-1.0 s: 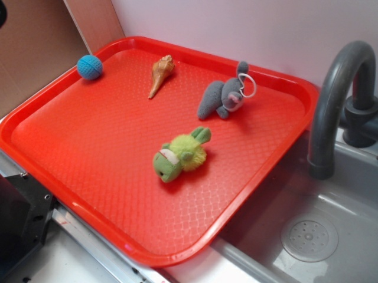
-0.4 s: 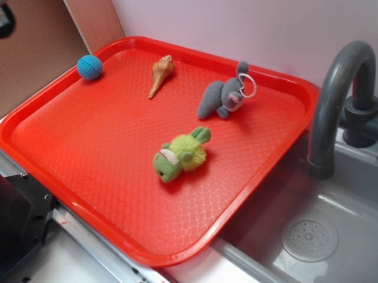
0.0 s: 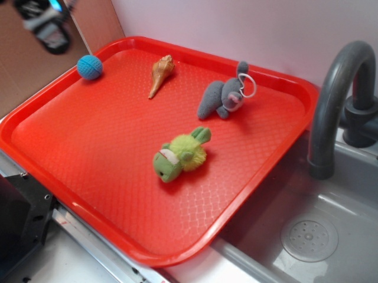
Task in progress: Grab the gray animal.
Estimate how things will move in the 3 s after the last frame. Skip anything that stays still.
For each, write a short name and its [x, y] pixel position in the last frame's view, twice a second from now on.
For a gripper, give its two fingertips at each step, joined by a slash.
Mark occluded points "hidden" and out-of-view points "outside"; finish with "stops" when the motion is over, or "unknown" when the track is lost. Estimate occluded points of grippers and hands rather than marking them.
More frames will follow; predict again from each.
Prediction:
gray plush bunny: [224, 96] [224, 96] [226, 97] [227, 99] [221, 96] [196, 73] [140, 30]
robot's right gripper: [56, 18]/[67, 43] [156, 35]/[155, 69] [211, 57]/[209, 87] [242, 87]/[232, 113] [237, 94]/[231, 114] [226, 90]/[223, 108] [156, 30]/[167, 43]

